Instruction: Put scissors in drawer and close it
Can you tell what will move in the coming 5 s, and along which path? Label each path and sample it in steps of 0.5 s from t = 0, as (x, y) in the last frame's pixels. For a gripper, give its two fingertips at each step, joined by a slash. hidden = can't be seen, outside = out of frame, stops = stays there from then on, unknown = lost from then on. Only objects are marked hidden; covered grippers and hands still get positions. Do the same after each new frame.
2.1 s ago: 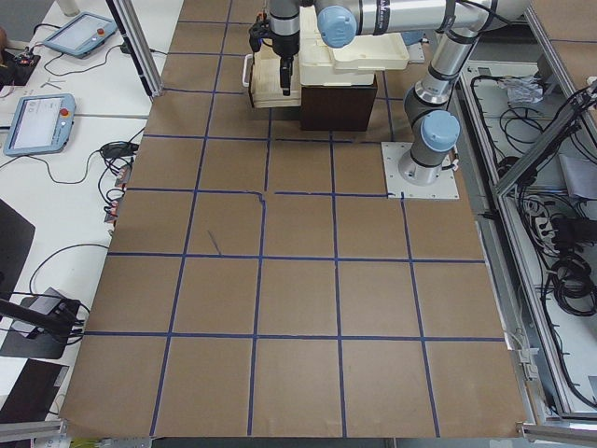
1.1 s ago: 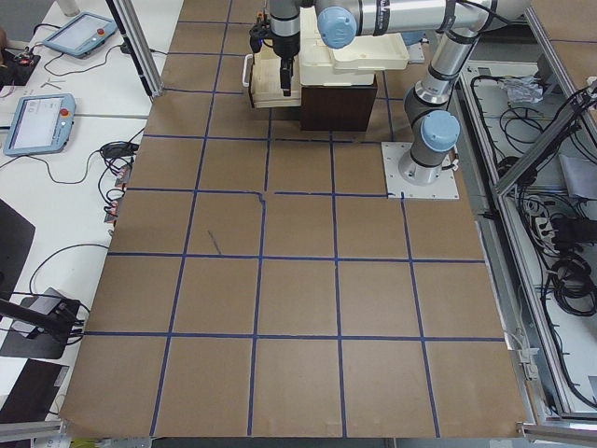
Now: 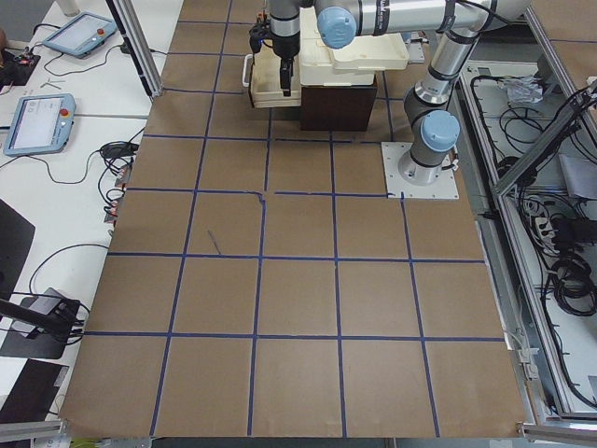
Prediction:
robot's left gripper: (287, 96)/(290, 78) (288, 97)/(290, 78) (288, 96)/(290, 78) (288, 97)/(291, 78) (288, 97)/(291, 78) (295, 94)/(296, 75) (295, 92)/(297, 73) (293, 86)/(293, 66) (294, 84)/(293, 64) (294, 86)/(292, 65) (288, 88)/(287, 66)
robot's right gripper: outside outside outside (271, 1)/(254, 0) (274, 4)/(257, 4) (274, 6)/(258, 7) (272, 8)/(261, 8) (268, 7)/(262, 7) outside outside (262, 7)/(254, 6)

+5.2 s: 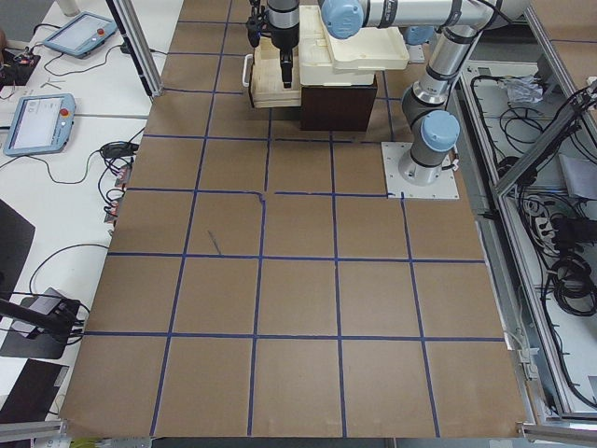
orange-handled scissors: hidden hidden (272, 59) (273, 65) (274, 71) (275, 74) (275, 76) (275, 77) (275, 77) (275, 77) hidden
robot's left gripper: (288, 88)/(287, 67) (287, 91)/(288, 70) (288, 93)/(289, 72) (289, 95)/(290, 74) (278, 98)/(280, 77) (250, 107)/(252, 85) (247, 114)/(249, 93) (250, 111)/(252, 89) (253, 111)/(253, 89) (259, 113)/(259, 91) (255, 116)/(255, 94)
robot's right gripper: (266, 20)/(258, 18) (275, 49)/(267, 47) (277, 56)/(270, 55) (279, 62)/(272, 61) (280, 68)/(273, 67) (280, 70)/(272, 70) (280, 72)/(272, 72) (278, 59)/(259, 56) (272, 20)/(254, 13) outside outside

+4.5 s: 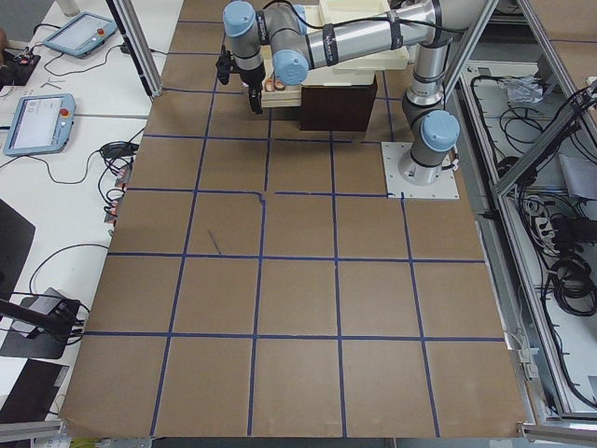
wooden drawer with white handle: (276, 75) (276, 75) (276, 75) (276, 75) (276, 75) (276, 75) (276, 75) (282, 75) (289, 75) (297, 75) (306, 75)
robot's left gripper: (259, 113)/(260, 91) (254, 116)/(255, 94) (244, 113)/(244, 90) (237, 112)/(238, 88) (233, 114)/(233, 90) (237, 118)/(237, 94) (245, 117)/(244, 94) (250, 115)/(248, 92) (259, 112)/(257, 89) (271, 109)/(267, 86) (279, 109)/(275, 86)

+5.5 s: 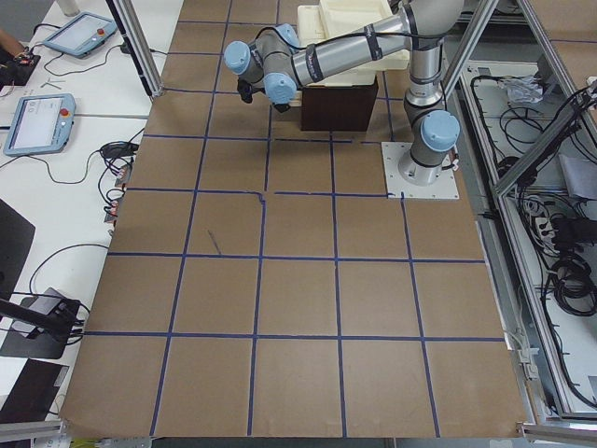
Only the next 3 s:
robot's left gripper: (288, 108)/(282, 85) (296, 107)/(290, 86) (303, 108)/(296, 86) (306, 107)/(299, 86) (280, 109)/(276, 87) (265, 95)/(265, 73) (278, 87)/(279, 66)

